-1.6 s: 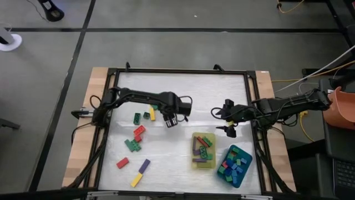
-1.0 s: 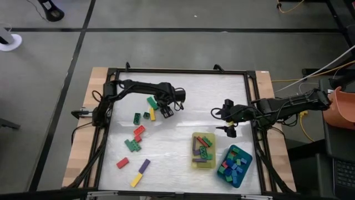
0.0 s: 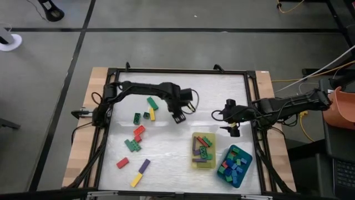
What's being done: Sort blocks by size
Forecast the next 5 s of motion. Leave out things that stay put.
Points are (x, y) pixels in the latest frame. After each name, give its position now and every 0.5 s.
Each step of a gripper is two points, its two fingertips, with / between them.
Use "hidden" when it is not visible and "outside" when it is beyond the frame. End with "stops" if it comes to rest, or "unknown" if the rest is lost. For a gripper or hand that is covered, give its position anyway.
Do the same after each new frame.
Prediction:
long green block: (153, 103) (153, 103) (153, 103) (153, 103) hidden hidden hidden (153, 103) (153, 103) hidden (192, 109)
robot's left gripper: (175, 114)/(176, 117) (221, 147)/(220, 152) (230, 160)/(230, 165) (231, 156)/(230, 166) (207, 127)/(209, 136) (160, 107)/(166, 113) (150, 103)/(158, 105) (149, 103)/(157, 103) (148, 104)/(156, 104) (153, 103)/(156, 103) (183, 108)/(184, 109)
robot's right gripper: (219, 127)/(218, 114) (224, 116)/(225, 103) (222, 117)/(224, 103) (230, 115)/(231, 102) (227, 122)/(226, 110) (223, 124)/(222, 112) stops

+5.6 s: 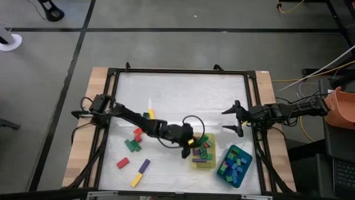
long green block: (202, 141) (199, 158) stops
long purple block: (144, 166) (144, 166) (144, 166) (144, 166) (143, 166) hidden hidden (199, 144) (196, 143) stops
robot's left gripper: (201, 141)/(201, 144) (195, 145)/(195, 150) (151, 161)/(157, 165) (140, 163)/(146, 166) (142, 162)/(148, 166) (150, 161)/(153, 162) (189, 149)/(190, 151) (202, 145)/(202, 149) (187, 157)/(188, 160) (144, 184)/(149, 186) (135, 185)/(140, 187)

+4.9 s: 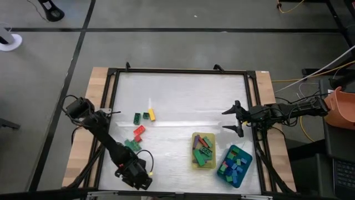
robot's left gripper: (134, 187)/(139, 189) (132, 180)/(137, 182) (136, 176)/(141, 179) (138, 175)/(142, 177) (140, 173)/(144, 176) (140, 173)/(144, 176) (139, 172)/(143, 175) (135, 177)/(140, 182) (135, 178)/(140, 182) (137, 179)/(141, 183) (139, 177)/(143, 180)

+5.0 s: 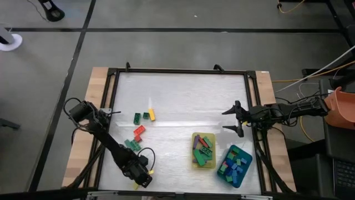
long yellow block: (138, 183) (142, 180) (168, 166) (191, 153) (198, 144) (200, 142) stops
robot's left gripper: (139, 177)/(143, 180) (144, 175)/(147, 176) (171, 170)/(173, 171) (193, 147)/(193, 150) (196, 137)/(197, 142) (191, 137)/(191, 143) (155, 122)/(158, 127) (138, 113)/(143, 117) (136, 118)/(141, 121) (135, 120)/(140, 123) (142, 121)/(145, 123)
robot's right gripper: (222, 126)/(222, 114) (222, 126)/(222, 114) (222, 126)/(222, 114) (222, 126)/(222, 114) (222, 126)/(222, 114) (224, 120)/(224, 108) (227, 118)/(227, 106) (230, 116)/(231, 104) stops

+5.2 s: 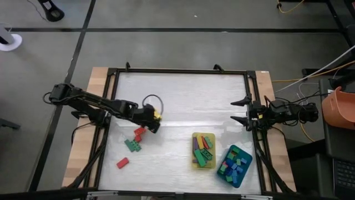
dark green rectangular brick: hidden (195, 127) (200, 136) (204, 144) stops
yellow rectangular brick: (155, 113) (155, 113) (155, 113) (155, 113) (155, 113) (155, 113) (154, 114) (153, 114) (170, 115) (191, 127) (198, 140)
robot's left gripper: (152, 124)/(155, 126) (193, 129)/(195, 132) (205, 141)/(205, 147) (198, 131)/(200, 137) (162, 117)/(166, 123) (153, 112)/(159, 114) (153, 111)/(159, 112) (153, 112)/(155, 113) (171, 110)/(173, 112) (195, 125)/(196, 127) (200, 138)/(200, 140)
robot's right gripper: (230, 116)/(230, 104) (232, 125)/(230, 112) (226, 131)/(223, 119) (226, 131)/(223, 119) (226, 132)/(222, 119) (226, 132)/(222, 119) (226, 132)/(222, 119) (226, 131)/(222, 119) (226, 131)/(222, 119) (226, 131)/(223, 118) (228, 127)/(225, 114)

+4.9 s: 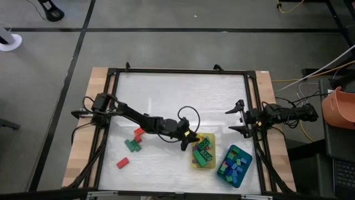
small dark green square brick: (146, 117) (146, 117) (146, 117) (146, 117) hidden hidden hidden (196, 126) (222, 150) (231, 160) (231, 163)
robot's left gripper: (199, 136)/(200, 139) (201, 134)/(202, 140) (180, 119)/(182, 124) (148, 116)/(153, 120) (143, 115)/(148, 118) (143, 114)/(148, 117) (156, 115)/(158, 117) (194, 123)/(195, 124) (223, 151)/(223, 154) (232, 163)/(232, 166) (231, 161)/(229, 169)

